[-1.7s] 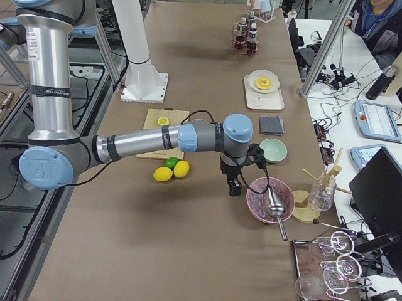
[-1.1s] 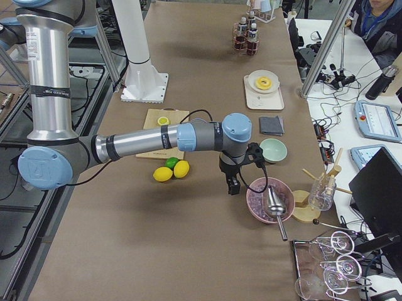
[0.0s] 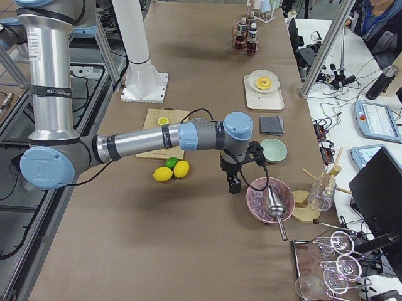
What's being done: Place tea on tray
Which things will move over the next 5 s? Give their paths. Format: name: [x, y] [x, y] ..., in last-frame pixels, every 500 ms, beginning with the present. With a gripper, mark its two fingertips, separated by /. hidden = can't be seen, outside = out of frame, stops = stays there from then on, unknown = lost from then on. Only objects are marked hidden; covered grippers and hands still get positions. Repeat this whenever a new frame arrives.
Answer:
robot's left gripper: outside outside outside outside outside [230, 0]/[230, 4] [239, 9]/[238, 14] [245, 15]/[243, 20] [246, 19]/[245, 24] [247, 21]/[246, 24] [246, 22]/[246, 25]

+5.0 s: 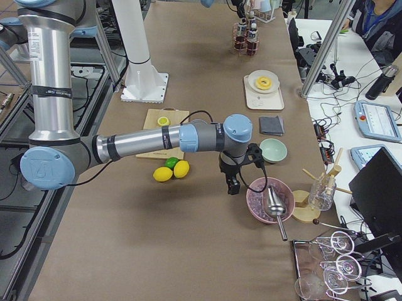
dark tea bottle with white cap: [241, 34] [241, 29] [237, 32] [230, 47] [222, 62] [215, 71] [210, 77] stops
robot's left gripper: [246, 22]/[246, 25] [246, 18]/[245, 20] [247, 2]/[246, 4] [241, 16]/[241, 18] [232, 42]/[232, 45] [222, 57]/[223, 60] [217, 62]/[217, 66] [215, 63]/[216, 67] [215, 59]/[216, 66] [220, 44]/[220, 52] [225, 32]/[225, 38]
robot's right gripper: [224, 173]/[231, 193] [224, 173]/[231, 193] [224, 173]/[231, 192] [224, 172]/[231, 192] [224, 171]/[231, 191] [224, 171]/[231, 191] [224, 170]/[231, 190] [225, 168]/[233, 188] [227, 154]/[235, 173] [224, 109]/[227, 125] [212, 70]/[211, 85]

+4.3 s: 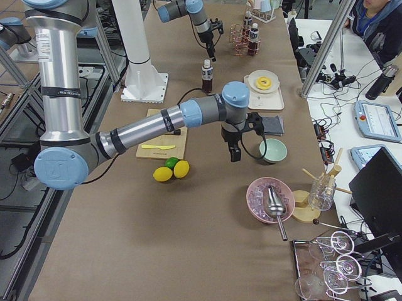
dark tea bottle with white cap: [207, 77] [207, 77] [207, 77] [207, 77] [207, 77] [208, 77] [208, 77] [213, 76] [225, 75] [237, 78] [255, 84]
robot's left gripper: [216, 52]/[217, 60] [223, 37]/[223, 44] [227, 27]/[226, 33] [228, 25]/[227, 30] [225, 23]/[224, 28] [225, 23]/[224, 28] [225, 23]/[224, 28] [225, 23]/[224, 29] [225, 17]/[224, 21] [223, 6]/[222, 10] [220, 3]/[219, 7]
robot's right gripper: [227, 134]/[232, 152] [219, 86]/[220, 102] [205, 59]/[204, 72] [200, 52]/[198, 63] [204, 57]/[203, 67] [206, 59]/[206, 67] [208, 61]/[208, 68] [210, 63]/[209, 67] [224, 60]/[224, 64] [255, 64]/[255, 68] [270, 71]/[270, 75]

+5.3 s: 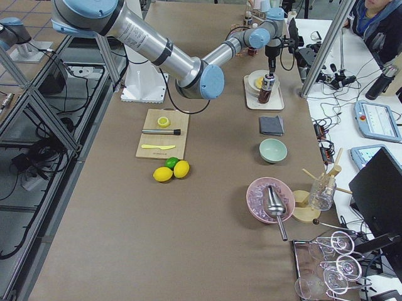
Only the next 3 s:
robot's left gripper: [220, 2]/[218, 7] [218, 2]/[216, 6] [217, 2]/[216, 7] outside/[218, 2] outside outside outside
robot's right gripper: [270, 73]/[271, 76] [270, 73]/[270, 78] [268, 65]/[269, 75] [266, 70]/[269, 82] [257, 104]/[263, 119] [237, 150]/[245, 168] [228, 166]/[236, 187]

